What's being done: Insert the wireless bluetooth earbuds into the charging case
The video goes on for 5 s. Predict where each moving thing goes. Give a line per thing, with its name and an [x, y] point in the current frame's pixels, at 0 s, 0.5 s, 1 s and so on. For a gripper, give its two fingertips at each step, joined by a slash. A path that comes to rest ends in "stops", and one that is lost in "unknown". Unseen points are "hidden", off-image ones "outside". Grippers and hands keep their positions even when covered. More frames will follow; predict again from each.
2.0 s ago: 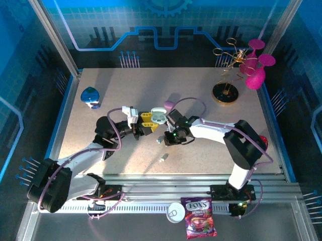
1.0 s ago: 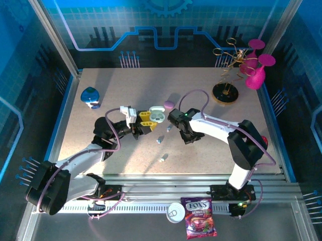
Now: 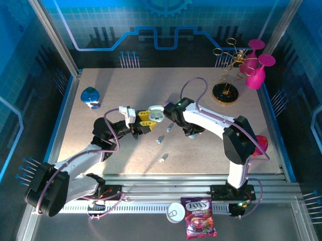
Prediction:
mint green charging case: [156, 114] [158, 111] [168, 114] hidden hidden hidden hidden [173, 115] [174, 117] stops
robot's left gripper: [154, 115]/[156, 121] [156, 113]/[158, 117] [164, 115]/[167, 120] [169, 117]/[171, 122] [169, 118]/[171, 123] [169, 117]/[172, 122] [169, 117]/[171, 122] [169, 116]/[172, 121] [170, 118]/[173, 123] stops
robot's right gripper: [201, 130]/[202, 130] [196, 123]/[197, 123] [181, 119]/[182, 119] [171, 118]/[172, 118] [172, 117]/[172, 117] [169, 118]/[172, 117] [166, 119]/[174, 118] [171, 122]/[179, 121] [173, 120]/[175, 120] [172, 119]/[174, 119] [170, 118]/[174, 118]

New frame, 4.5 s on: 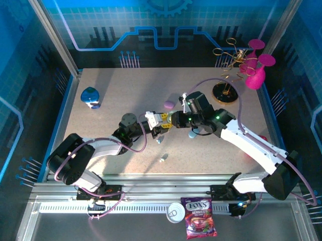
mint green charging case: [173, 117] [173, 118] [173, 119] [173, 119] [173, 119] [172, 118] [172, 117] [167, 114] [164, 112] [161, 112] [159, 112]
mint green earbud: [170, 119] hidden hidden hidden [170, 121] [170, 120] [169, 118] [165, 115] [161, 114] [158, 114] [156, 114]
robot's left gripper: [170, 118]/[172, 123] [171, 118]/[173, 124] [170, 119]/[172, 125] [170, 120]/[172, 126] [171, 120]/[172, 125] [170, 119]/[172, 125] [170, 118]/[171, 123] [169, 117]/[170, 122] [158, 112]/[160, 117] stops
robot's right gripper: [172, 119]/[174, 119] [170, 118]/[174, 118] [170, 119]/[173, 119] [171, 120]/[173, 120] [175, 117]/[177, 117] [179, 118]/[181, 118] [175, 118]/[180, 118] [177, 116]/[185, 116] [182, 127]/[190, 127] [173, 146]/[180, 146] [162, 158]/[168, 157]

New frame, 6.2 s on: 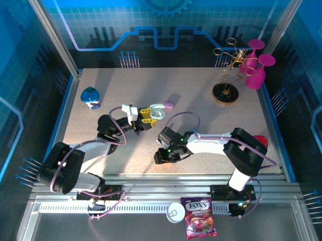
mint green charging case: [157, 112] [152, 105] [151, 105] [150, 105] [149, 104] [154, 107] [160, 110] [164, 113] stops
mint green earbud: [154, 114] [150, 108] [149, 108] [148, 108] [147, 108] hidden hidden hidden hidden hidden hidden
mint green earbud: hidden [159, 161] [161, 157] [163, 154] [166, 151] hidden hidden hidden hidden hidden hidden
robot's left gripper: [155, 113]/[157, 118] [150, 106]/[152, 111] [147, 106]/[150, 110] [147, 106]/[149, 110] [147, 107]/[150, 111] [156, 111]/[159, 116] [162, 114]/[164, 119] [162, 115]/[165, 120] [162, 113]/[165, 118] stops
robot's right gripper: [157, 162]/[164, 162] [155, 159]/[160, 158] [156, 158]/[159, 157] [157, 158]/[159, 158] [164, 145]/[166, 144] [165, 118]/[167, 118] [160, 113]/[161, 112] [161, 110]/[162, 110] [160, 111]/[162, 111] [161, 112]/[165, 111] [161, 112]/[168, 111]

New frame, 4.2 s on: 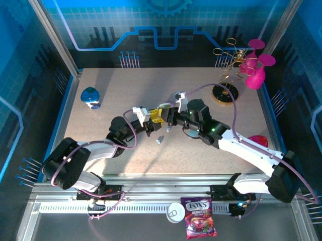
mint green charging case: [164, 111] [165, 111] [165, 111] [167, 114] [168, 116] [168, 116] [167, 114] [166, 112] [178, 113] [184, 111] [186, 110]
robot's left gripper: [162, 113]/[165, 117] [162, 113]/[165, 118] [163, 112]/[165, 117] [164, 115]/[166, 120] [165, 117]/[167, 123] [165, 115]/[167, 120] [165, 114]/[166, 119] [163, 112]/[166, 117] [159, 108]/[166, 126] [157, 118]/[166, 134] [160, 121]/[169, 136]
robot's right gripper: [160, 111]/[162, 111] [161, 112]/[166, 112] [161, 112]/[169, 111] [172, 106]/[185, 104] [170, 106]/[184, 106] [172, 115]/[184, 115] [169, 115]/[172, 120] [168, 113]/[168, 115] [178, 114]/[180, 116] [185, 110]/[187, 111] [184, 109]/[191, 112]

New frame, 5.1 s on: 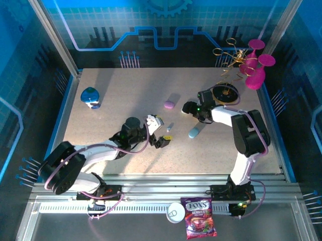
light blue charging case: [194, 133] [194, 133] [194, 133] [194, 133] [193, 131] [191, 127] [189, 123] [185, 125] [185, 127] [185, 124] [185, 119]
robot's left gripper: [163, 121]/[172, 136] [178, 127]/[189, 141] [186, 127]/[196, 136] [186, 130]/[195, 139] [189, 132]/[194, 138] [189, 134]/[192, 138] [186, 123]/[189, 128] [183, 124]/[184, 130] [184, 125]/[184, 132] [183, 125]/[183, 133] [184, 113]/[185, 129]
robot's right gripper: [185, 109]/[195, 114] [203, 110]/[215, 116] [209, 115]/[221, 121] [211, 118]/[222, 124] [214, 119]/[225, 126] [215, 120]/[225, 127] [211, 120]/[219, 127] [199, 124]/[203, 130] [188, 126]/[191, 131] [188, 126]/[189, 128] [190, 119]/[190, 120]

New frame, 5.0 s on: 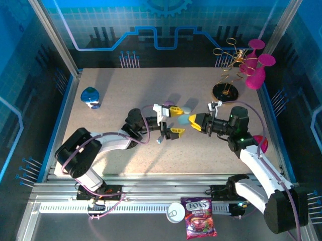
light blue charging case: [185, 119] [186, 111] [186, 110] [185, 110] [184, 110] [184, 110] [184, 110] [181, 112] [179, 115] [177, 117] [177, 117]
robot's left gripper: [184, 113]/[185, 129] [182, 110]/[184, 123] [185, 108]/[187, 118] [186, 108]/[187, 117] [186, 107]/[188, 116] [187, 108]/[188, 116] [187, 109]/[188, 116] [181, 111]/[182, 117] [180, 117]/[180, 123] [179, 120]/[179, 126] [179, 120]/[179, 126]
robot's right gripper: [190, 119]/[190, 121] [192, 110]/[191, 112] [192, 109]/[191, 111] [191, 110]/[190, 111] [190, 110]/[190, 111] [190, 109]/[189, 111] [192, 107]/[189, 113] [188, 110]/[195, 109] [180, 121]/[190, 113] [183, 113]/[195, 107] [182, 114]/[193, 106]

